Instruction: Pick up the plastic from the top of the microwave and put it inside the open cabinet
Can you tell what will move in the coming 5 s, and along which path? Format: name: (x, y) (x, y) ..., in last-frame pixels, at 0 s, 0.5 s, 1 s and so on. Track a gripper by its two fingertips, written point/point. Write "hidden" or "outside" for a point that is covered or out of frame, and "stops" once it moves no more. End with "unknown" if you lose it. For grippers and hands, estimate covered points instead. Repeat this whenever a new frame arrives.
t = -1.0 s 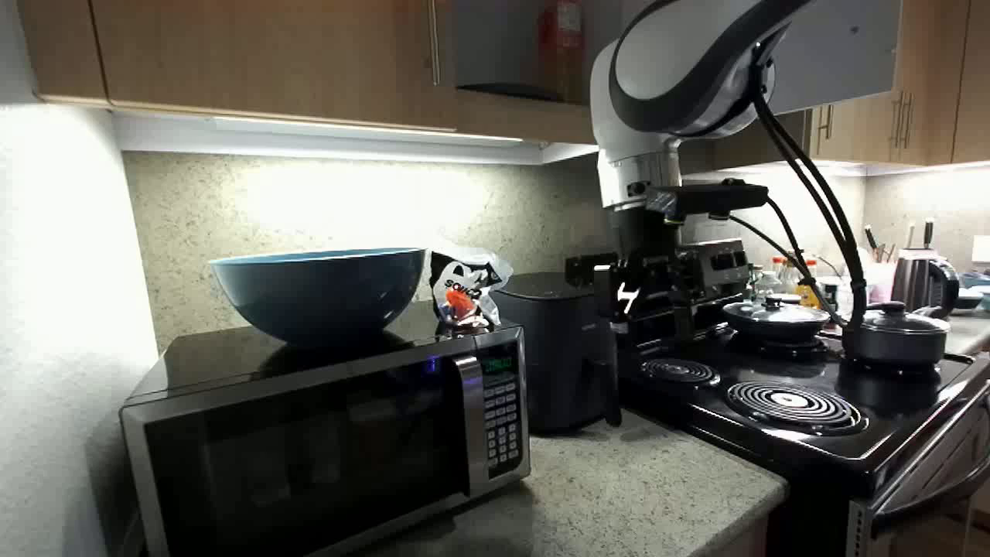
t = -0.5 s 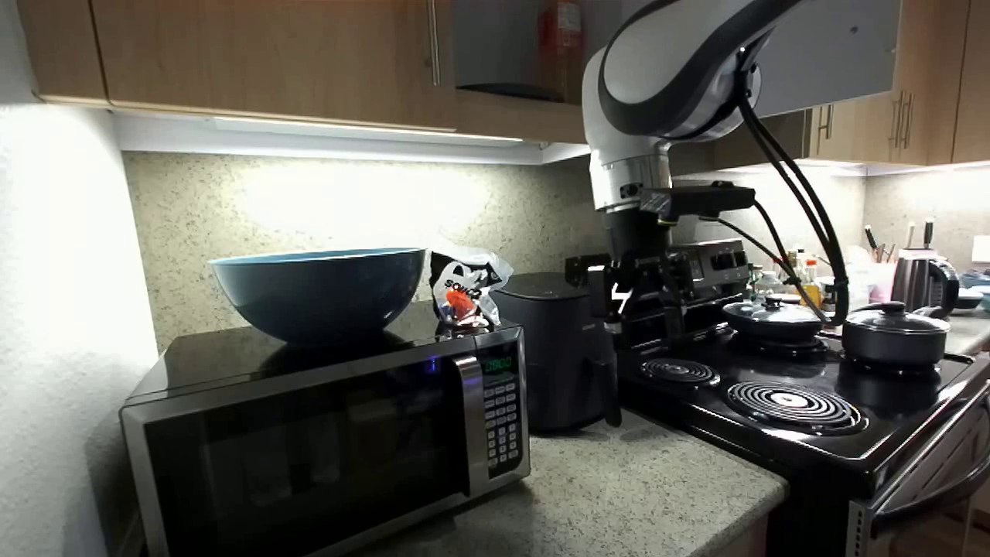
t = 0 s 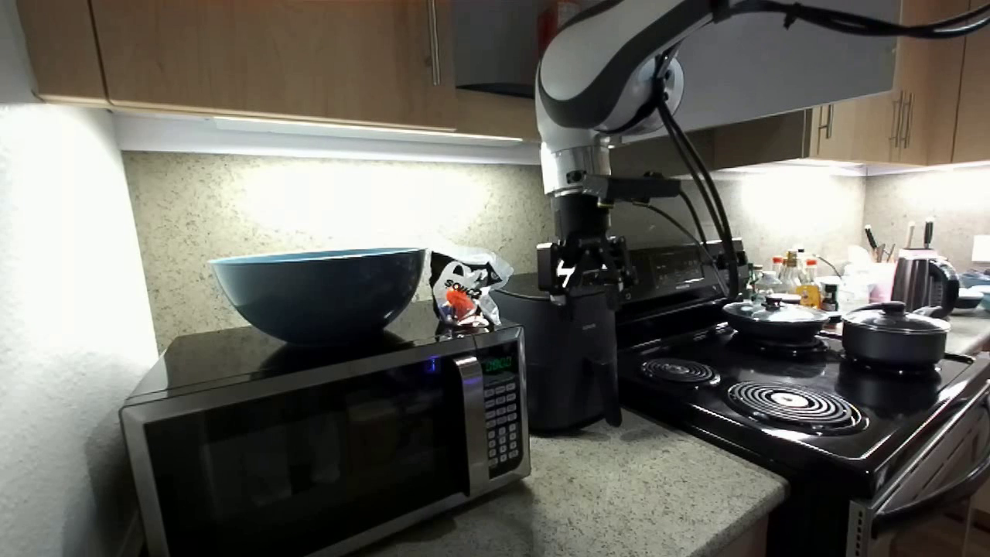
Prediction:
crumpled printed plastic bag: (467, 289) (467, 289) (467, 289) (465, 290) (464, 292) (465, 289) (484, 262) (522, 207) (527, 166) (532, 126) (530, 82)
gripper: (615, 311)/(570, 323) (614, 313)/(569, 325) (540, 262)/(499, 275) (506, 247)/(466, 259) (494, 280)/(472, 289) (483, 288)/(481, 289) (496, 249)/(493, 250) (544, 190)/(540, 191) (566, 172)/(563, 172) (554, 141)/(551, 141) (541, 41)/(537, 40)

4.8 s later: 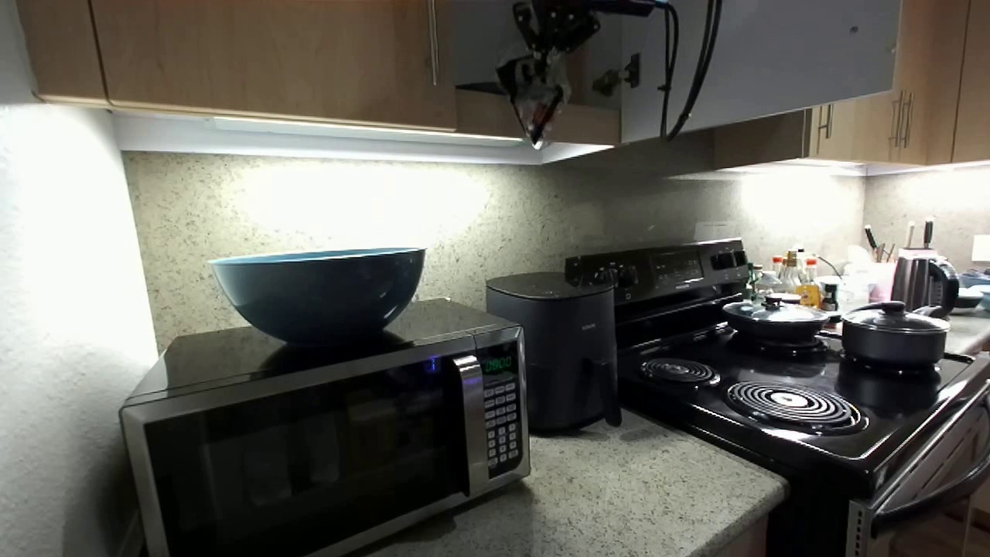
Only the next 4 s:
crumpled printed plastic bag: (534, 94) (525, 63) (515, 39) (504, 58) (503, 65) (514, 75) stops
gripper: (543, 70)/(540, 70) (535, 27)/(532, 26) (523, 25)/(520, 25) (507, 53)/(505, 53) (513, 49)/(493, 45) (523, 7)/outside outside outside outside

